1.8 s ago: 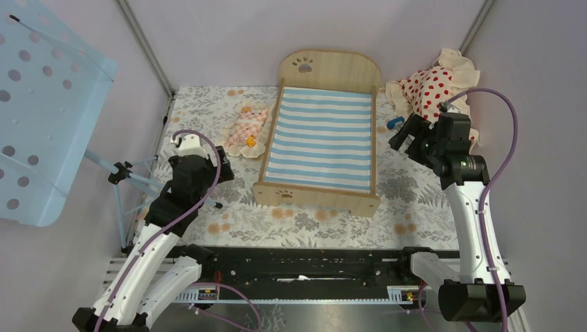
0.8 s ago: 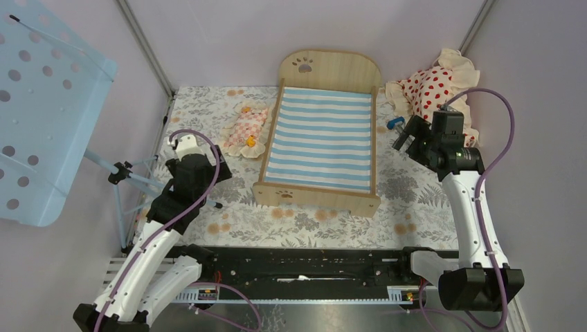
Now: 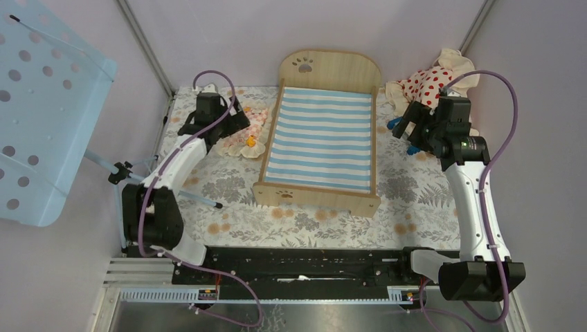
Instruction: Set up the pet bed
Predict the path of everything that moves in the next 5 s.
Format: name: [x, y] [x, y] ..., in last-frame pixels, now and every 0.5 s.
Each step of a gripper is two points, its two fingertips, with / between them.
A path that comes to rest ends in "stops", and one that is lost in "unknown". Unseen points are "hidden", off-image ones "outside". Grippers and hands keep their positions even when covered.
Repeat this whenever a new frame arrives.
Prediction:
strawberry-print frilled blanket: [434, 99] [434, 99] [434, 100] [434, 102] [435, 102] [437, 99] [440, 96] [466, 73] [378, 84] [300, 100] [314, 129]
small pink checked pillow: [247, 129] [245, 129] [233, 128] [220, 127] [213, 127] hidden hidden hidden [213, 127] stops
robot's left gripper: [226, 131]/[248, 121] [251, 128]/[268, 117] [244, 134]/[259, 122] [220, 132]/[240, 119] [230, 120]/[253, 110] [230, 141]/[254, 131] [232, 139]/[255, 130] [231, 130]/[254, 122] [227, 120]/[250, 116] [202, 132]/[228, 124] [215, 143]/[241, 135]
robot's right gripper: [394, 131]/[419, 142] [392, 129]/[416, 141] [400, 127]/[425, 140] [417, 111]/[442, 125] [444, 100]/[469, 109] [441, 101]/[462, 113] [435, 117]/[437, 118] [482, 37]/[482, 37] [390, 12]/[390, 12] [317, 54]/[317, 54] [370, 137]/[396, 147]

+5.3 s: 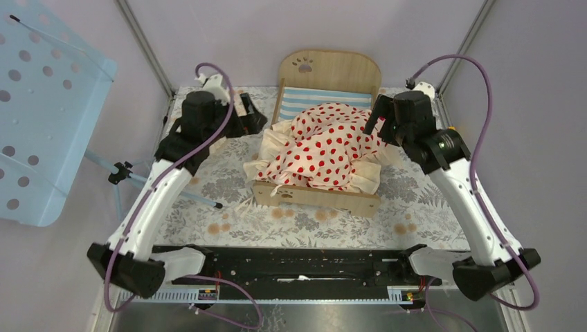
strawberry-print frilled blanket: [324, 149] [324, 149] [324, 149] [324, 149] [337, 127] [339, 118] [329, 136] [332, 136] [331, 144] [331, 147] [334, 142]
robot's left gripper: [240, 122]/[266, 119] [288, 99]/[312, 99] [314, 121]/[337, 124] [325, 125]/[333, 126] [330, 88]/[330, 88] [309, 54]/[309, 54] [290, 83]/[291, 83] [290, 70]/[291, 70] [256, 87]/[257, 87] [252, 101]/[252, 101] [254, 97]/[254, 97]
robot's right gripper: [369, 124]/[397, 133] [371, 116]/[393, 129] [365, 133]/[385, 147] [371, 134]/[373, 136] [386, 97]/[386, 97] [395, 61]/[395, 61] [388, 86]/[388, 86] [395, 63]/[395, 63] [410, 79]/[410, 79] [408, 95]/[408, 95] [404, 89]/[404, 89]

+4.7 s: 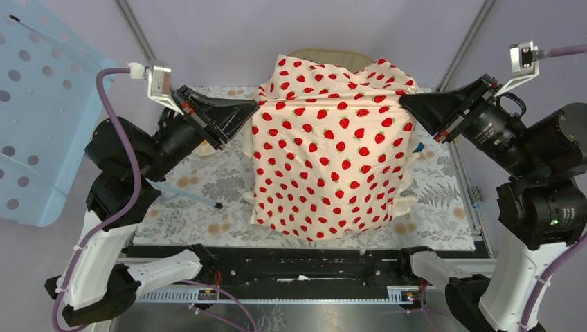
strawberry-print frilled blanket: [331, 148] [349, 149] [395, 174] [407, 174] [356, 141] [361, 191] [362, 193] [364, 193] [366, 193] stops
robot's left gripper: [254, 100]/[254, 100] [253, 96]/[253, 97] [220, 96]/[220, 97] [236, 99]/[251, 106] [218, 102]/[236, 106] [244, 116]/[268, 116] [286, 140]/[312, 135] [313, 152]/[339, 147] [320, 159]/[342, 152] [334, 155]/[335, 155] [337, 152]/[338, 152]
robot's right gripper: [404, 93]/[404, 93] [409, 92]/[409, 92] [426, 99]/[426, 99] [401, 97]/[401, 97] [398, 80]/[398, 80] [374, 141]/[374, 141] [393, 147]/[399, 151] [388, 148]/[403, 156] [387, 148]/[403, 156] [387, 132]/[410, 143] [375, 135]/[398, 144]

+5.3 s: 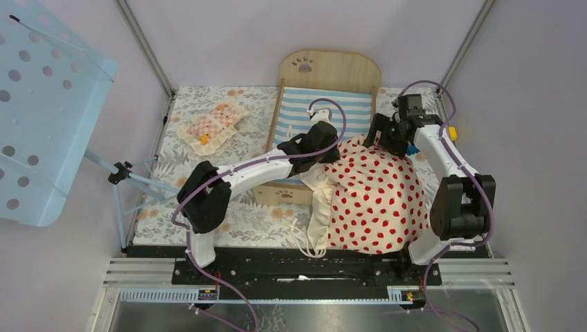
strawberry-print frilled blanket: [370, 195] [371, 190] [361, 172] [339, 179] [323, 163] [322, 154] [321, 146] [320, 138] [320, 135] [322, 129] [322, 130]
robot's left gripper: [338, 153]/[338, 153] [341, 142]/[341, 142] [336, 125]/[337, 125] [306, 127]/[306, 127] [295, 96]/[296, 96] [293, 65]/[294, 65] [293, 61]/[293, 61] [295, 55]/[296, 55] [302, 58]/[302, 58] [305, 58]/[305, 58] [306, 64]/[307, 64]
robot's right gripper: [364, 147]/[383, 155] [380, 133]/[380, 133] [377, 112]/[377, 112] [378, 118]/[378, 118] [366, 104]/[366, 104] [355, 86]/[355, 86] [350, 75]/[350, 75] [347, 68]/[347, 68] [354, 68]/[354, 68] [355, 61]/[355, 61] [355, 67]/[355, 67]

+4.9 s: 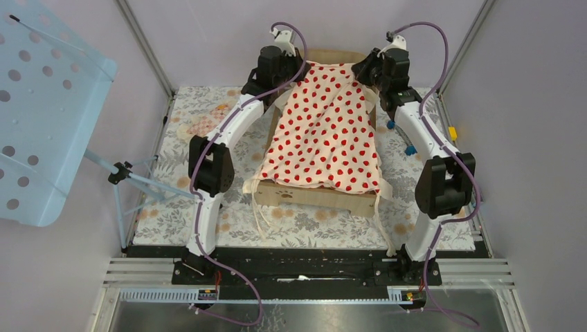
robot's left gripper: [307, 65]/[307, 65] [305, 59]/[306, 59] [254, 71]/[277, 69] [237, 90]/[262, 86] [242, 147]/[262, 144] [245, 153]/[263, 151] [245, 153]/[264, 152] [282, 196]/[307, 190] [278, 191]/[296, 176] [282, 192]/[295, 180] [283, 191]/[292, 182]
robot's right gripper: [355, 67]/[355, 67] [354, 61]/[354, 61] [377, 61]/[397, 71] [387, 82]/[410, 93] [353, 135]/[374, 143] [344, 155]/[364, 160] [353, 160]/[379, 164] [358, 153]/[385, 158] [362, 156]/[389, 161] stops

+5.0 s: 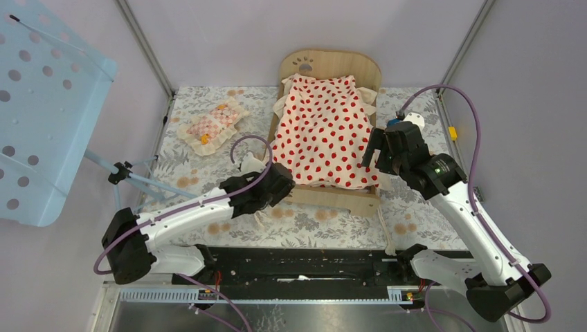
strawberry-print frilled blanket: [323, 135] [321, 134] [303, 138] [301, 138] [301, 138] [301, 138] [301, 138] [305, 138] [313, 138] stops
wooden pet bed with striped mattress: [321, 136] [319, 135] [307, 137] [306, 137] [305, 137] [305, 137] [305, 137] [311, 137] [322, 138] stops
robot's left gripper: [282, 191]/[291, 182] [277, 187]/[285, 180] [245, 183]/[254, 177] [242, 180]/[251, 176] [241, 180]/[250, 175] [241, 179]/[250, 175] [239, 178]/[249, 174] [240, 160]/[248, 158] [247, 115]/[248, 115] [248, 101]/[252, 101] [229, 111]/[250, 106]
robot's right gripper: [366, 156]/[393, 162] [369, 154]/[396, 161] [373, 153]/[401, 160] [376, 96]/[402, 96] [359, 78]/[378, 70] [354, 74]/[366, 68] [357, 73]/[361, 70] [384, 88]/[389, 86] [401, 117]/[407, 118] [399, 131]/[405, 132] [414, 109]/[429, 115]

